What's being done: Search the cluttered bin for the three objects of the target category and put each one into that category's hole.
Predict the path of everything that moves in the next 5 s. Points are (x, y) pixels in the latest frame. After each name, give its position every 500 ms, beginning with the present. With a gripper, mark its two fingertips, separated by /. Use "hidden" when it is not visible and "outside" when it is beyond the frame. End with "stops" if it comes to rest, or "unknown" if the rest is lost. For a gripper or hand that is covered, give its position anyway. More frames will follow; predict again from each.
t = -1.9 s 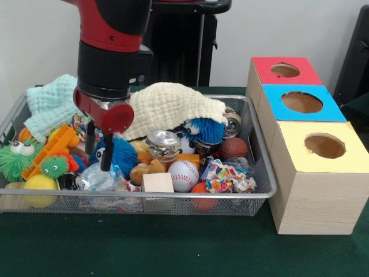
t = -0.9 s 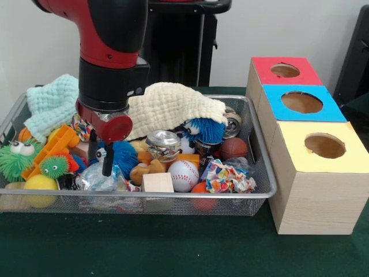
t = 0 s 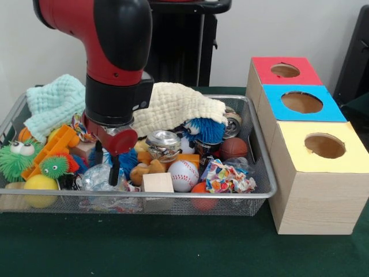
crushed clear plastic bottle: (105, 185) (104, 186) (100, 186) (104, 176) (117, 147) (133, 110) (153, 75) (169, 57) (184, 55) (201, 56) (240, 64)
gripper: (107, 180)/(95, 167) (103, 177)/(95, 170) (97, 176)/(93, 173) (98, 171)/(95, 168) (112, 142)/(109, 139) (127, 99)/(124, 96) (151, 57)/(147, 56) (165, 42)/(160, 41) (178, 39)/(173, 39) (194, 41)/(190, 41) (235, 51)/(230, 50)

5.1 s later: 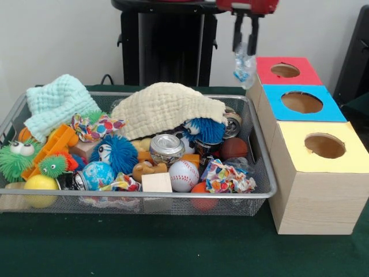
crushed clear plastic bottle: (245, 65) (290, 72) (298, 72) (294, 74) (291, 76) (289, 82) (297, 90) (300, 93) hidden hidden hidden
gripper: (242, 53)/(237, 52) (294, 59)/(289, 58) (299, 58)/(294, 57) (291, 61)/(286, 61) (287, 64)/(282, 63) (283, 70)/(278, 69) (296, 77)/(291, 76) (298, 80)/(293, 79) (301, 80)/(280, 74) (290, 78)/(268, 72) (250, 76)/(230, 70)

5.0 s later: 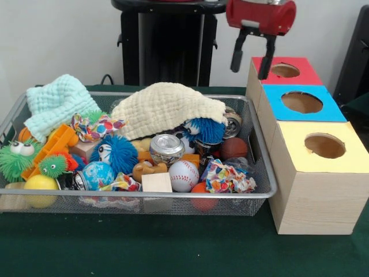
gripper: (255, 76)/(234, 70) (224, 76)/(205, 70) (229, 80)/(209, 74) (235, 82)/(215, 76) (237, 75)/(215, 70) (215, 71)/(194, 66) (179, 86)/(159, 82) (187, 106)/(167, 104) (209, 112)/(189, 113) (208, 114)/(198, 115) (205, 101)/(205, 101)

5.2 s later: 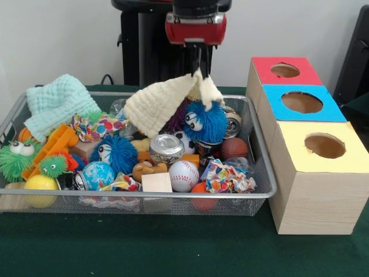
cream cloth: (169, 102) (175, 81) (157, 62) (146, 45) (130, 39) (107, 39) (91, 39) (72, 46) (27, 54) (18, 73) (21, 112)
blue spiky toy with eyes: (205, 121) (198, 118) (151, 112) (138, 93) (128, 84) (103, 85) (85, 87) (72, 94) (26, 106) (20, 122) (20, 141)
gripper: (197, 78)/(197, 78) (176, 44)/(176, 44) (139, 12)/(139, 12) outside outside outside outside outside outside outside outside

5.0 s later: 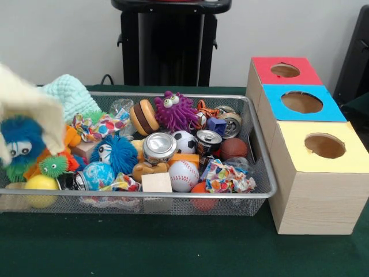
cream cloth: (21, 112) (37, 154) stops
gripper: outside outside outside (69, 37)/(43, 35) (97, 58)/(74, 58) (110, 68)/(88, 70) (118, 73)/(97, 75) (134, 83)/(114, 86) (154, 94)/(135, 98) (155, 97)/(136, 100) (139, 98)/(120, 100)

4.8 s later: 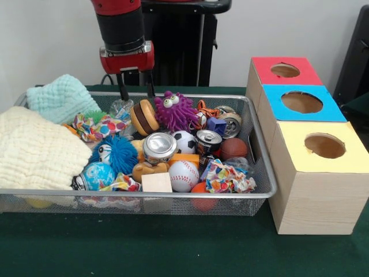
gripper: (147, 98)/(128, 100) (128, 101)/(109, 102) (112, 105)/(92, 105) (110, 112)/(90, 112) (108, 116)/(89, 117) (115, 116)/(95, 118) (148, 116)/(129, 119) (158, 119)/(138, 121) (146, 117)/(127, 119) (138, 116)/(118, 117) (134, 118)/(114, 119)

